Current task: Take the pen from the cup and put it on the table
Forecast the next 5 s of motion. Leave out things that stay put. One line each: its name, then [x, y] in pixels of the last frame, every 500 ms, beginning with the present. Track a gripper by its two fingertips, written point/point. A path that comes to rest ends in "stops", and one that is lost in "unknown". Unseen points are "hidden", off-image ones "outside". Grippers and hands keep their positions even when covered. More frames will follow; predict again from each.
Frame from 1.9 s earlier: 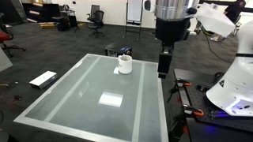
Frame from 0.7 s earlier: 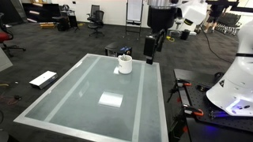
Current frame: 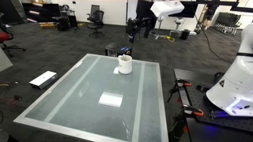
gripper: [144, 38]/[131, 42] [143, 40]/[129, 44] [143, 41]/[129, 45] [143, 39]/[130, 43] [141, 39]/[128, 43] [137, 43]/[125, 47] [132, 48]/[123, 51] [128, 50]/[118, 52] [129, 53]/[119, 54] [130, 55]/[122, 56] [131, 56]/[124, 57]

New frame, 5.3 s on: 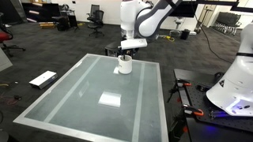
green-capped pen: [126, 63] [126, 63] [126, 63] [126, 63] [126, 63] [126, 63] [126, 63] [125, 63] [125, 63] [123, 57] [121, 49]
gripper: [131, 57]/[124, 58] [131, 57]/[124, 58] [129, 57]/[123, 58] [129, 57]/[123, 58] [128, 58]/[123, 59] [127, 58]/[122, 60] [127, 58]/[121, 60] [125, 59]/[123, 60] [124, 58]/[122, 59] [122, 53]/[120, 54] [120, 45]/[119, 46]

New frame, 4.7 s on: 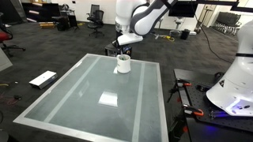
green-capped pen: [122, 54] [120, 47] [116, 42] [114, 50] [115, 62] [117, 75] [118, 88] [120, 98] [121, 103] [124, 112] [128, 119]
gripper: [121, 51]/[120, 51] [120, 41]/[118, 41] [116, 33]/[114, 33] [112, 41]/[110, 41] [112, 53]/[109, 54] [111, 67]/[109, 68] [110, 80]/[109, 82] [112, 91]/[110, 93] [112, 93]/[111, 96] [115, 104]/[113, 107] [119, 111]/[118, 114]

